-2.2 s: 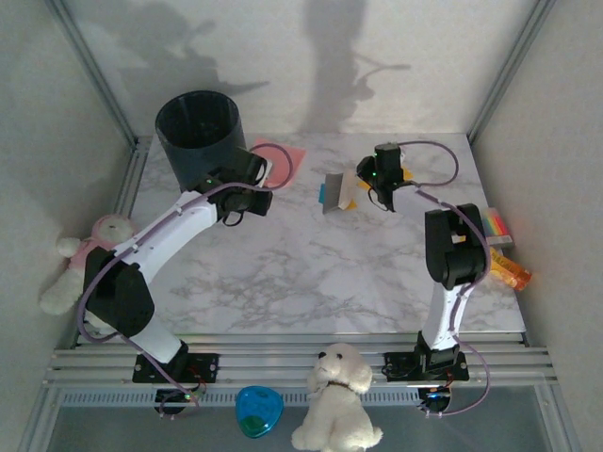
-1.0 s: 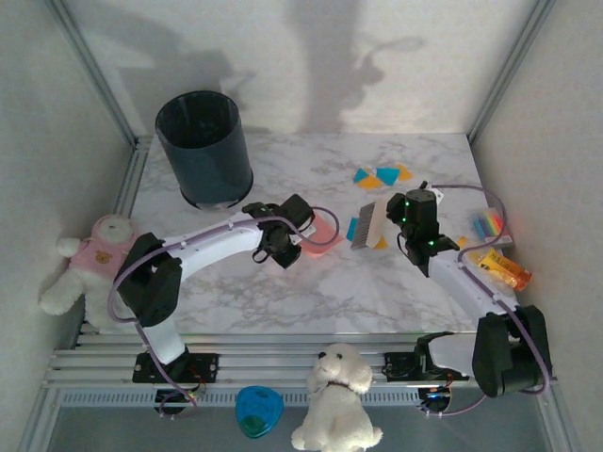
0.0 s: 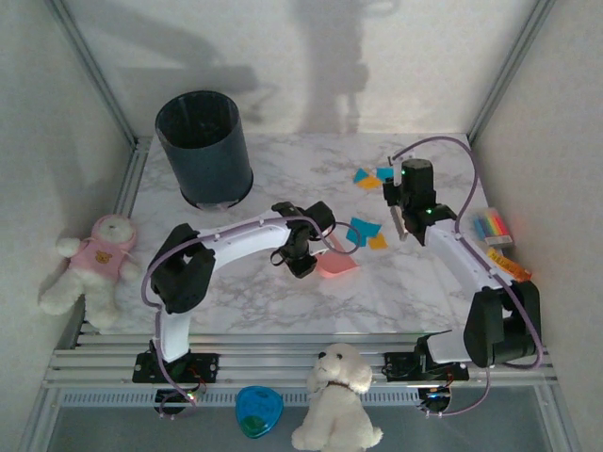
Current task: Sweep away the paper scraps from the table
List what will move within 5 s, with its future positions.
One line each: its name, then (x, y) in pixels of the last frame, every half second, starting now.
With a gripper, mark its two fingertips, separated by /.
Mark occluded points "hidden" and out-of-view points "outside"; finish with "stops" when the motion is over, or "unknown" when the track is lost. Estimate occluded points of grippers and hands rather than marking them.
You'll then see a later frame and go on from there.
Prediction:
hand brush: (397, 216) (388, 214) (377, 215) (370, 224) (363, 233) (358, 238) (359, 239) (364, 236) (370, 241) (356, 241) (366, 236)
blue paper scrap: (366, 227) (366, 227) (365, 227) (356, 231) (347, 235) (342, 238) stops
blue paper scrap: (357, 236) (356, 236) (356, 236) (350, 239) (343, 243) (338, 246) stops
orange paper scrap: (378, 241) (378, 241) (378, 241) (372, 244) (364, 251) (357, 256) (354, 258) stops
robot's right gripper: (394, 179)/(401, 178) (383, 185)/(391, 183) (365, 194)/(372, 191) (354, 203)/(361, 199) (350, 210)/(357, 206) (344, 214)/(351, 210) (349, 211)/(356, 208) (361, 208)/(368, 206) (365, 209)/(373, 208) (348, 212)/(355, 210) (361, 207)/(368, 205)

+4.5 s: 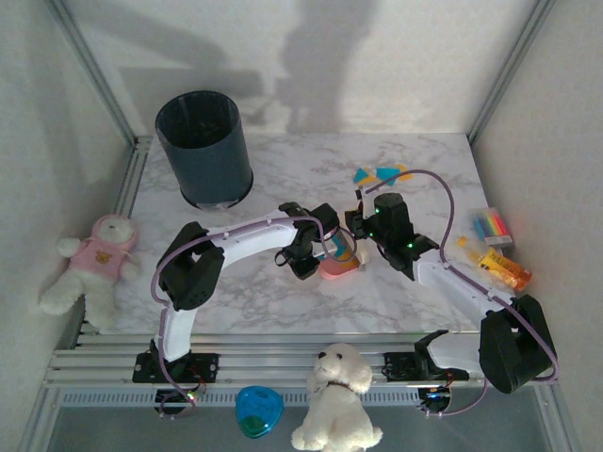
pink dustpan: (336, 259) (337, 256) (335, 241) (328, 207) (321, 173) (305, 145) (275, 117) (248, 98) (231, 87) (228, 87) (224, 92)
hand brush: (356, 241) (366, 236) (374, 234) (380, 237) (386, 240) (390, 243) stops
blue paper scrap: (336, 242) (338, 240) (336, 226) (327, 194) (319, 161) (302, 135) (270, 111) (244, 96) (228, 89) (224, 89) hidden
blue paper scrap: (334, 250) (335, 249) (332, 235) (321, 204) (311, 174) (294, 148) (266, 123) (241, 107) (226, 97) (222, 95) hidden
orange paper scrap: (349, 258) (350, 256) (349, 241) (344, 204) (339, 167) (322, 136) (287, 106) (256, 85) (234, 74) (228, 73) hidden
robot's left gripper: (300, 268)/(304, 274) (301, 264)/(306, 270) (305, 254)/(309, 260) (304, 238)/(309, 244) (297, 203)/(303, 207) (281, 171)/(288, 174) (263, 152)/(269, 153) (242, 132)/(248, 131) (235, 129)/(238, 126) stops
robot's right gripper: (348, 212)/(355, 210) (361, 207)/(369, 205) (382, 208)/(391, 207) (388, 211)/(396, 211) (390, 212)/(399, 211) (390, 213)/(399, 213) stops

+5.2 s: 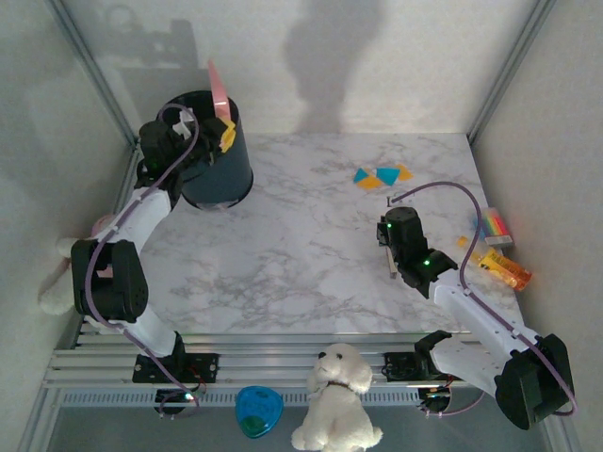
pink dustpan: (220, 94) (210, 95) (204, 98) (217, 91) (248, 98) (290, 139) (299, 157) (301, 164) (302, 172) (303, 174) (304, 193)
hand brush: (390, 248) (390, 249) (389, 249) (387, 247) (388, 244) (404, 229) (411, 209) (411, 189) (412, 168) (400, 169) (388, 180)
blue paper scrap: (387, 175) (387, 175) (387, 175) (387, 175) (387, 175) (387, 175) (387, 175) (387, 175) (387, 175) (384, 175) (371, 186)
orange paper scrap: (403, 173) (403, 173) (403, 173) (403, 173) (403, 173) (403, 173) (403, 173) (403, 173) (403, 173) (398, 175) (384, 187)
robot's left gripper: (234, 132)/(233, 126) (230, 126)/(227, 120) (226, 125)/(221, 119) (222, 120)/(222, 114) (255, 137)/(261, 134) (278, 176)/(286, 178) (279, 200)/(286, 203) (278, 201)/(285, 204) (278, 201)/(285, 204) (278, 202)/(285, 205) (279, 215)/(285, 218)
robot's right gripper: (389, 217)/(397, 217) (389, 217)/(397, 217) (389, 218)/(397, 218) (386, 218)/(394, 218) (387, 214)/(395, 214) (411, 200)/(419, 201) (426, 169)/(433, 171) (425, 151)/(433, 153) (416, 137)/(423, 137) (392, 142)/(399, 140) (359, 159)/(364, 155)

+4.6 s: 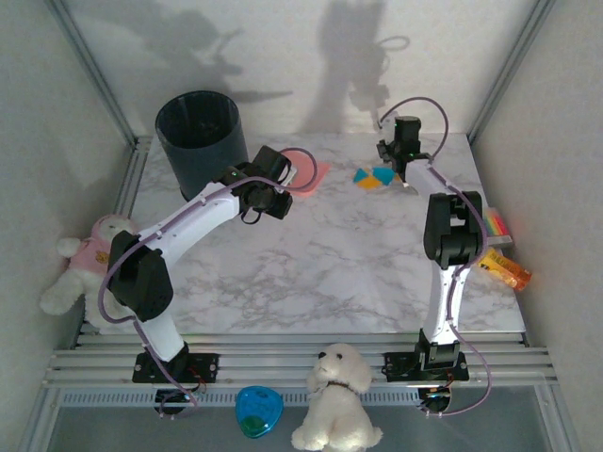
pink dustpan: (303, 174) (305, 196) (306, 218) (307, 240) (308, 244) (309, 245) (310, 243) (311, 241) (313, 242) (316, 243) (317, 246)
hand brush: (399, 169) (387, 181) (375, 193) (364, 205) (369, 198) (361, 196) (351, 204) (343, 216) (338, 222) stops
blue paper scrap: (361, 175) (352, 182) (343, 190) (334, 197) (334, 197) (334, 197) (330, 201) (319, 213) (315, 221) (316, 225) (317, 230)
blue paper scrap: (383, 175) (369, 188) (354, 201) (339, 214) (339, 214) (339, 214) (335, 217) (324, 227) (320, 234) (320, 239) (320, 245)
orange paper scrap: (369, 182) (358, 190) (347, 197) (336, 205) (336, 205) (336, 205) (333, 209) (325, 221) (322, 228) (324, 232) (327, 237)
orange paper scrap: (397, 175) (382, 188) (368, 202) (353, 215) (353, 215) (353, 215) (350, 219) (340, 231) (336, 237) (338, 239) (338, 242)
robot's left gripper: (278, 203)/(285, 206) (278, 218)/(285, 221) (272, 248)/(278, 251) (276, 258)/(282, 262) (277, 261)/(282, 265) (277, 265)/(282, 270) (279, 259)/(284, 263) (279, 257)/(285, 262) (280, 258)/(286, 262) (282, 260)/(287, 265) (284, 263)/(289, 268)
robot's right gripper: (386, 143)/(393, 141) (357, 161)/(362, 157) (343, 176)/(349, 171) (347, 181)/(353, 177) (359, 168)/(366, 165) (344, 169)/(350, 165) (334, 182)/(339, 177) (326, 195)/(331, 190) (326, 195)/(332, 190) (326, 193)/(332, 188) (317, 202)/(322, 196)

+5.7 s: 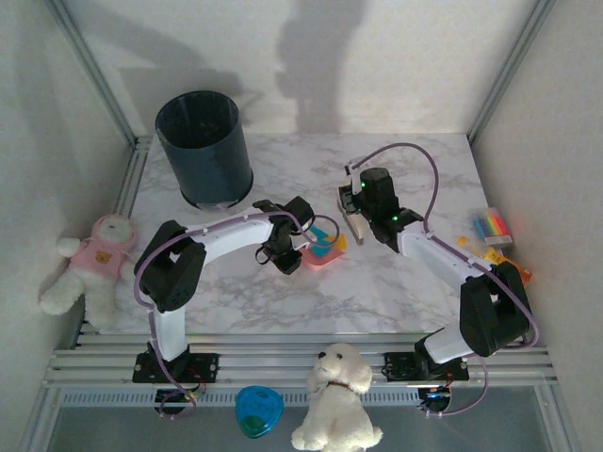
pink dustpan: (318, 248) (318, 248) (318, 248) (318, 249) (318, 249) (318, 250) (318, 250) (318, 249) (320, 242) (322, 226) (322, 182)
hand brush: (351, 216) (350, 223) (346, 227) (338, 230) (331, 232) (333, 232) (340, 231) (335, 233) (350, 230) (373, 230) (374, 236)
blue paper scrap: (318, 234) (318, 234) (317, 235) (314, 238) (311, 241) (311, 241) (311, 241) (311, 240) (313, 234) (316, 214) (316, 169)
blue paper scrap: (320, 248) (320, 248) (319, 249) (317, 251) (315, 254) (315, 254) (315, 254) (315, 253) (315, 248) (318, 230) (318, 189)
orange paper scrap: (329, 240) (329, 240) (327, 241) (325, 244) (322, 246) (321, 247) (322, 247) (322, 246) (324, 239) (326, 222) (328, 179)
orange paper scrap: (339, 243) (339, 243) (337, 245) (334, 248) (330, 252) (330, 252) (330, 252) (330, 251) (330, 244) (333, 225) (335, 181)
robot's left gripper: (285, 264)/(290, 269) (285, 264)/(290, 269) (285, 264)/(290, 269) (285, 264)/(290, 269) (285, 264)/(290, 270) (285, 265)/(290, 270) (285, 265)/(290, 270) (285, 265)/(290, 270) (286, 259)/(291, 265) (289, 245)/(294, 251) (295, 207)/(301, 212)
robot's right gripper: (345, 188)/(352, 185) (346, 196)/(353, 195) (336, 198)/(343, 197) (321, 205)/(327, 202) (316, 208)/(322, 205) (322, 204)/(329, 201) (333, 201)/(341, 199) (321, 206)/(328, 203) (341, 202)/(348, 200) (375, 202)/(383, 202) (377, 208)/(385, 208)

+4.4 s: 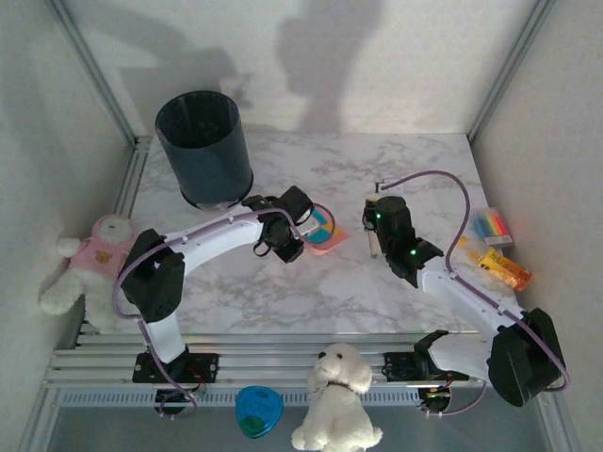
pink dustpan: (322, 232) (322, 188) (312, 146) (283, 110) (251, 87) (235, 81) (228, 84) (218, 89) (207, 92) (200, 95) (198, 90)
hand brush: (373, 229) (374, 235) (373, 240) stops
blue paper scrap: (317, 219) (316, 175) (306, 134) (277, 102) (246, 85) (232, 84) hidden hidden hidden hidden hidden
blue paper scrap: (318, 235) (318, 195) (310, 155) (282, 121) (249, 98) (233, 93) hidden hidden hidden hidden hidden
orange paper scrap: (326, 228) (328, 184) (320, 141) (291, 103) (257, 82) hidden hidden hidden hidden hidden hidden
orange paper scrap: (333, 231) (335, 187) (327, 142) (297, 103) (260, 81) hidden hidden hidden hidden hidden hidden
robot's left gripper: (289, 248)/(294, 253) (295, 212)/(301, 217) (289, 181)/(296, 185) (271, 152)/(277, 154) (250, 129)/(256, 129) (241, 122)/(245, 119) (237, 127)/(238, 123) (233, 126)/(232, 121) (229, 123)/(225, 118) (223, 125)/(218, 120) (223, 126)/(219, 121)
robot's right gripper: (373, 200)/(381, 200) (377, 208)/(385, 208) (373, 209)/(381, 209) (370, 211)/(378, 211) stops

